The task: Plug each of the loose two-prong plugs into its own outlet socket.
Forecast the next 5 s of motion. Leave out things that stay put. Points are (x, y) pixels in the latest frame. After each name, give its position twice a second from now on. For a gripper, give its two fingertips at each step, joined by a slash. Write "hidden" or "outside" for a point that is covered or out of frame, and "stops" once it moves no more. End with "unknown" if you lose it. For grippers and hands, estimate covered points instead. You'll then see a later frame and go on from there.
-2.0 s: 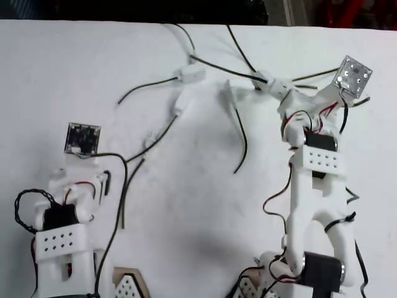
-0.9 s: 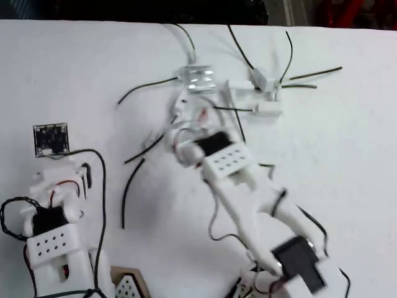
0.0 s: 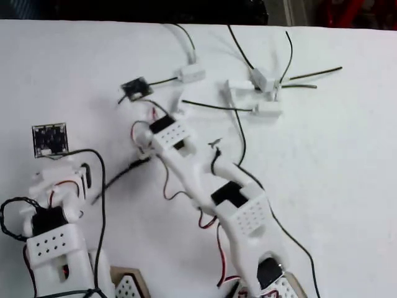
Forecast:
white two-prong plug with black wire: (159, 154) (172, 163) (172, 163) (172, 163) (171, 161) (178, 159) (209, 166) (210, 180) (205, 187) (201, 185) (204, 183)
white outlet socket with black wire: (184, 102) hidden hidden (195, 107) hidden hidden (195, 107) stops
right gripper: (151, 155)/(164, 144) (175, 163)/(187, 156) (173, 153)/(187, 145) (165, 169)/(177, 159) (167, 165)/(175, 158) (176, 163)/(182, 157) (206, 169)/(213, 164) (209, 183)/(215, 178) (205, 194)/(212, 188) (199, 196)/(207, 188) (207, 200)/(216, 191)

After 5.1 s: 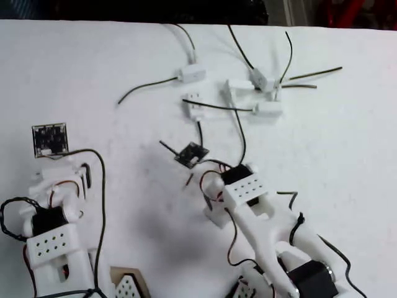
white two-prong plug with black wire: (205, 183) (204, 184) (203, 183) (202, 181) (201, 177) (202, 178) (195, 192) (197, 190) (199, 188) (199, 183) (187, 168)
left gripper: (73, 173)/(86, 170) (73, 173)/(86, 170) (73, 173)/(86, 170) (73, 173)/(86, 170) (73, 173)/(86, 170) (73, 173)/(86, 170) (73, 173)/(86, 170) (73, 173)/(86, 170) (73, 173)/(86, 170) (76, 170)/(89, 167) (88, 156)/(104, 154)
right gripper: (210, 201)/(219, 192) (207, 204)/(216, 195) (203, 202)/(212, 194) (200, 200)/(211, 191) (203, 194)/(214, 186) (204, 195)/(214, 186) (195, 199)/(202, 194) (197, 196)/(203, 191) (199, 193)/(205, 188) (197, 187)/(204, 182) (183, 169)/(190, 166)

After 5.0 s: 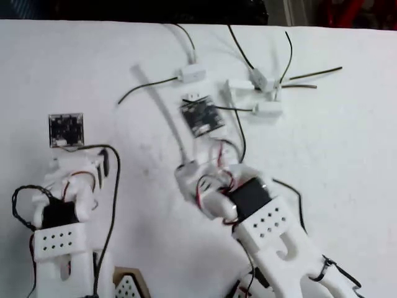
white two-prong plug with black wire: (187, 168) (180, 168) (181, 176) (211, 155) (277, 122) (292, 116) (292, 115) (292, 116) (292, 116) (291, 117) (288, 117)
white outlet socket with black wire: (195, 107) (195, 107) (195, 107) (195, 107) (195, 107) (195, 107) (195, 107) (196, 111) (191, 122) (176, 133) (174, 147)
left gripper: (88, 156)/(104, 154) (121, 144)/(144, 147) (149, 141)/(175, 150) (138, 137)/(172, 148) (157, 138)/(185, 149) (178, 148)/(202, 160) (184, 157)/(198, 166) (187, 165)/(193, 170) (172, 174)/(176, 177) (122, 189)/(127, 192) (112, 193)/(120, 199)
right gripper: (183, 169)/(190, 166) (175, 171)/(183, 166) (173, 175)/(183, 170) (202, 147)/(212, 147) (268, 115)/(275, 119) (284, 108)/(290, 113) (284, 108)/(290, 113) (284, 109)/(290, 114) (284, 109)/(290, 114) (283, 110)/(289, 115) (280, 110)/(286, 115)

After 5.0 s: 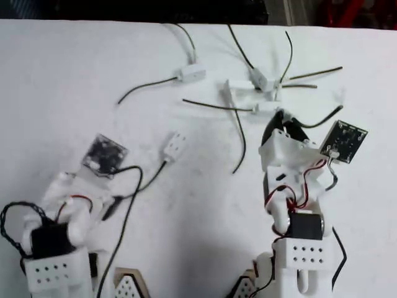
white two-prong plug with black wire: (288, 117) (287, 119) (287, 119) (287, 119) (287, 119) (287, 119) (278, 120) (264, 124) (216, 143) (184, 169) (185, 170)
white outlet socket with black wire: (174, 147) (174, 147) (174, 147) (174, 147) hidden hidden hidden (172, 186) stops
left gripper: (112, 193)/(120, 199) (139, 169)/(157, 179) (150, 152)/(175, 162) (161, 146)/(187, 158) (169, 148)/(186, 157) (169, 163)/(179, 170) (157, 170)/(168, 176) (141, 166)/(153, 172) (109, 169)/(121, 173) (89, 179)/(100, 180) (89, 179)/(100, 180)
right gripper: (280, 110)/(286, 115) (279, 112)/(285, 117) (279, 112)/(285, 117) (279, 112)/(285, 117) (279, 112)/(285, 117) (279, 112)/(285, 117) (269, 115)/(276, 119) (253, 120)/(260, 123) (205, 143)/(214, 143) (174, 171)/(182, 169) (176, 173)/(184, 171)

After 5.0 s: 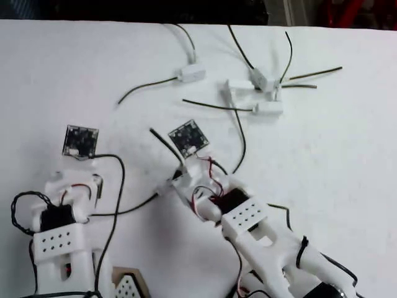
white two-prong plug with black wire: (185, 170) (184, 168) (182, 167) (186, 178) (198, 163) (214, 130) (224, 112) stops
white outlet socket with black wire: (172, 184) (172, 184) (172, 184) (174, 187) (185, 170) (203, 141) (213, 123) stops
left gripper: (89, 179)/(100, 180) (89, 179)/(100, 180) (89, 179)/(100, 180) (89, 179)/(100, 180) (89, 179)/(101, 181) (90, 180)/(101, 181) (91, 180)/(103, 181) (93, 178)/(106, 179) (95, 172)/(115, 172) (102, 173)/(124, 173) (117, 194)/(131, 197)
right gripper: (176, 173)/(184, 171) (176, 171)/(183, 169) (175, 171)/(182, 168) (177, 180)/(184, 176) (188, 165)/(196, 161) (207, 134)/(214, 132) (222, 127)/(231, 125) (232, 152)/(243, 152) (233, 168)/(242, 168) (235, 189)/(242, 188) (236, 207)/(243, 206)

